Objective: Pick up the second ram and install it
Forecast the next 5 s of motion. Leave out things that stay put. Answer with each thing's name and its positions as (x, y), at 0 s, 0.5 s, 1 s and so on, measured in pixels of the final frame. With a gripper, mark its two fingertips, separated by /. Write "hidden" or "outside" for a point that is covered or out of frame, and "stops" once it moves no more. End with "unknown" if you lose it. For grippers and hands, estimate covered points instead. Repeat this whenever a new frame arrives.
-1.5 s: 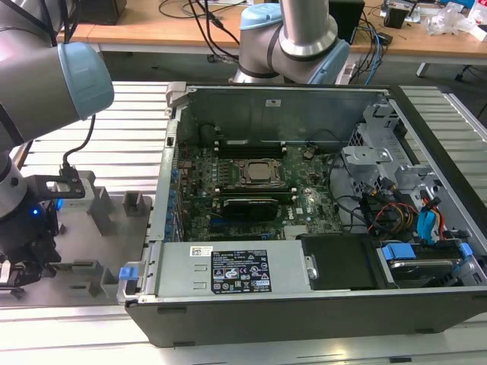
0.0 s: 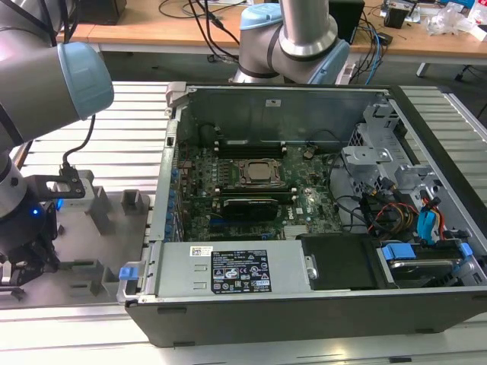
green RAM stick: (53, 267) (53, 266) (52, 265) (51, 264) (50, 262) (49, 261) (48, 260) (46, 258) (45, 257) (45, 255) (43, 253)
black robot gripper: (52, 269)/(55, 265) (51, 269)/(54, 264) (51, 268)/(54, 264) (49, 267)/(52, 262) (48, 265)/(51, 261) (47, 264)/(50, 259) (45, 263)/(48, 258) (44, 261)/(47, 257) (43, 260)/(46, 255) (42, 259)/(45, 254) (40, 257)/(43, 252)

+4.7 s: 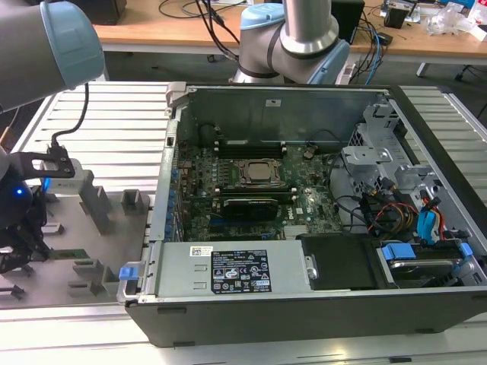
green RAM stick: (44, 255) (42, 252) (41, 250) (39, 248) (38, 245) (36, 243) (34, 240) (32, 238) (30, 235) (29, 230) (28, 219)
black robot gripper: (41, 259)/(44, 254) (40, 255)/(43, 251) (38, 252)/(41, 248) (37, 250)/(40, 245) (35, 247)/(38, 243) (33, 245)/(36, 240) (31, 243)/(34, 238) (29, 240)/(32, 235) (27, 237)/(30, 232) (26, 232)/(29, 227) (26, 220)/(29, 216)

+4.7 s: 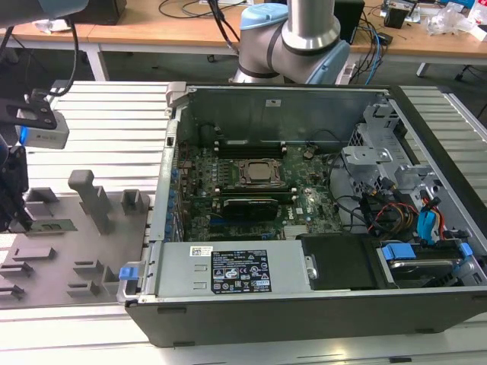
green RAM stick: (28, 227) (26, 213) (21, 197) (17, 182) (11, 165) (4, 148) (8, 141) (15, 138) (22, 134) (41, 133) (63, 133)
black robot gripper: (26, 228)/(29, 224) (26, 214)/(29, 210) (22, 198)/(25, 193) (19, 182)/(22, 177) (14, 164)/(17, 160) (9, 147)/(12, 143) (12, 141)/(15, 136) (18, 137)/(21, 133) (24, 134)/(27, 129) (43, 133)/(46, 129) (65, 133)/(68, 129)

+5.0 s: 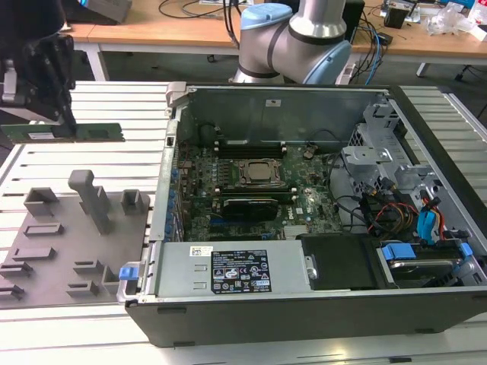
green RAM stick: (63, 133) (90, 133) (116, 133) (141, 133) (160, 133) (179, 134) (198, 134) (213, 134) (227, 133) (245, 134) (252, 132)
black robot gripper: (65, 133)/(68, 129) (91, 133)/(93, 129) (117, 134)/(119, 129) (142, 134)/(143, 129) (161, 134)/(162, 129) (181, 134)/(182, 129) (200, 134)/(201, 129) (216, 134)/(216, 129) (230, 133)/(230, 129) (248, 134)/(248, 129) (255, 132)/(255, 127)

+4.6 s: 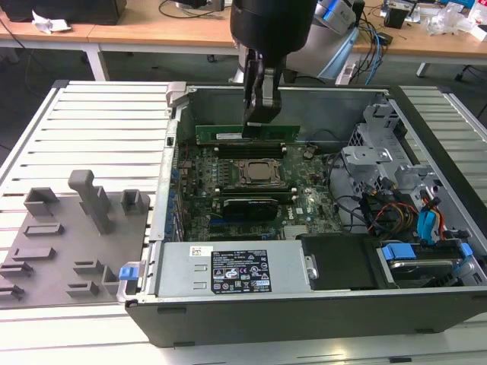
green RAM stick: (248, 135) (253, 131) (259, 131) (264, 135) (269, 138) (274, 142) (277, 146) (279, 149) (280, 152) stops
black robot gripper: (251, 134)/(251, 129) (256, 131)/(256, 126) (262, 131)/(262, 126) (267, 135)/(267, 130) (272, 138)/(272, 134) (278, 142)/(277, 138) (281, 146)/(280, 142) (282, 149)/(282, 145) (284, 152)/(283, 148) stops

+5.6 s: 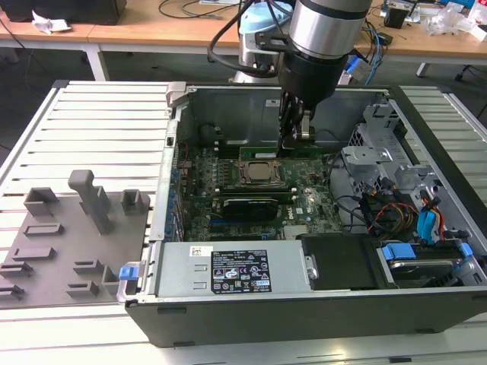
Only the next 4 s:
green RAM stick: (281, 154) (280, 156) (279, 160) (278, 163) (277, 167) (275, 169) (268, 169) (266, 171) (264, 173)
black robot gripper: (285, 154)/(284, 150) (284, 156)/(283, 153) (282, 160)/(282, 156) (281, 163)/(280, 159) (280, 167)/(279, 163) (278, 169)/(277, 166) (270, 169)/(269, 165) (268, 171)/(267, 167) (267, 173)/(266, 170)

